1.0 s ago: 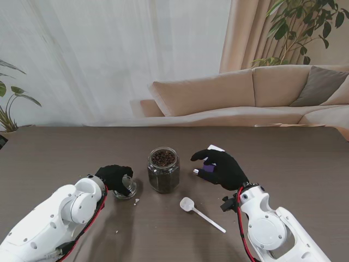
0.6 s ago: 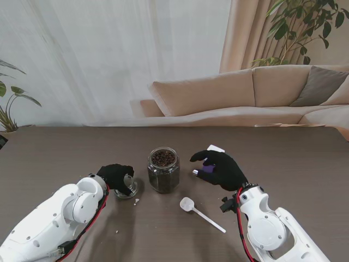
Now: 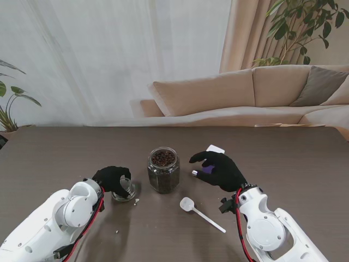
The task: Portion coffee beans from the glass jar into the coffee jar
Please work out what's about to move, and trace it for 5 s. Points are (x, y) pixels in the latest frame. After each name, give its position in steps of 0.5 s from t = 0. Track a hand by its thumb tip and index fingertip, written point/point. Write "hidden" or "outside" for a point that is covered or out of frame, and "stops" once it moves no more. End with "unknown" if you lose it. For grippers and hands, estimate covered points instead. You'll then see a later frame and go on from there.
clear glass lid: (123, 189) (124, 186) (124, 183) (131, 163) (145, 151) (156, 151) (163, 152) (164, 154) (163, 155) stops
left hand: (129, 196)/(130, 178) (129, 194)/(130, 175) (128, 191)/(131, 172) (134, 173)/(139, 153) (147, 162)/(153, 142) (157, 159)/(164, 140) (163, 160)/(171, 142) (165, 161)/(173, 144) (164, 162)/(172, 145) stops
right hand: (193, 172)/(189, 162) (193, 172)/(189, 162) (193, 172)/(189, 162) (193, 172)/(189, 162) (194, 170)/(192, 160) (196, 168)/(193, 159) stops

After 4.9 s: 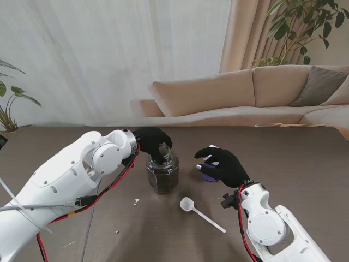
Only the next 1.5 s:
left hand: (164, 163)/(171, 147) (162, 161)/(168, 143) (160, 158)/(165, 140) (156, 164)/(159, 144)

